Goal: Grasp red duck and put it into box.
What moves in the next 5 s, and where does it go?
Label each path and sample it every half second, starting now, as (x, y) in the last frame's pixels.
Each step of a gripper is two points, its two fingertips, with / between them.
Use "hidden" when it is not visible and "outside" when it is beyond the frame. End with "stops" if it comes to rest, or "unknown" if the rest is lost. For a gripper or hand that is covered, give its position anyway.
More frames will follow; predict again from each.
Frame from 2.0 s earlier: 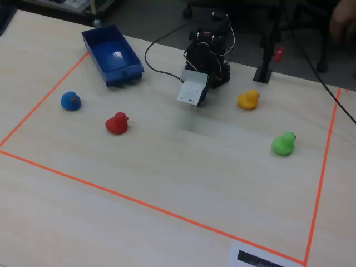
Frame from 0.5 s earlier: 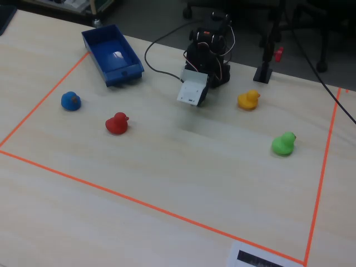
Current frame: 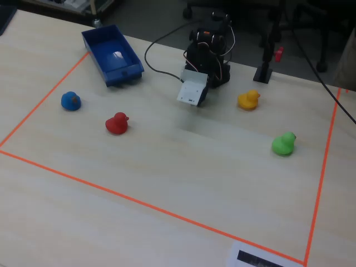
black robot gripper: (196, 104)/(199, 106) (196, 104)/(199, 106) (196, 104)/(199, 106) (196, 104)/(199, 106) (173, 106)/(177, 108) (150, 108)/(156, 111) (125, 107)/(137, 116) (106, 107)/(122, 122) (109, 112)/(125, 126) (112, 116)/(127, 130) (107, 120)/(123, 134)

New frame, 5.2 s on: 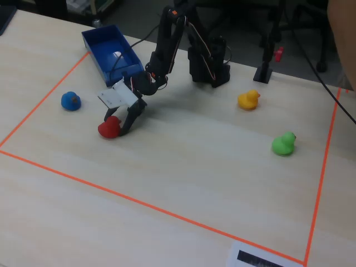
red rubber duck: (110, 128) (108, 126) (104, 84) (100, 42) (104, 36) (110, 38) (121, 57) (126, 57) stops
black robot gripper: (105, 121)/(120, 135) (108, 121)/(116, 132) (103, 81)/(110, 91) (98, 41)/(104, 50) (102, 35)/(107, 44) (108, 37)/(113, 45) (98, 37)/(104, 50) (138, 67)/(142, 72) (172, 89)/(176, 91) (181, 95)/(185, 97) (191, 102)/(194, 103)

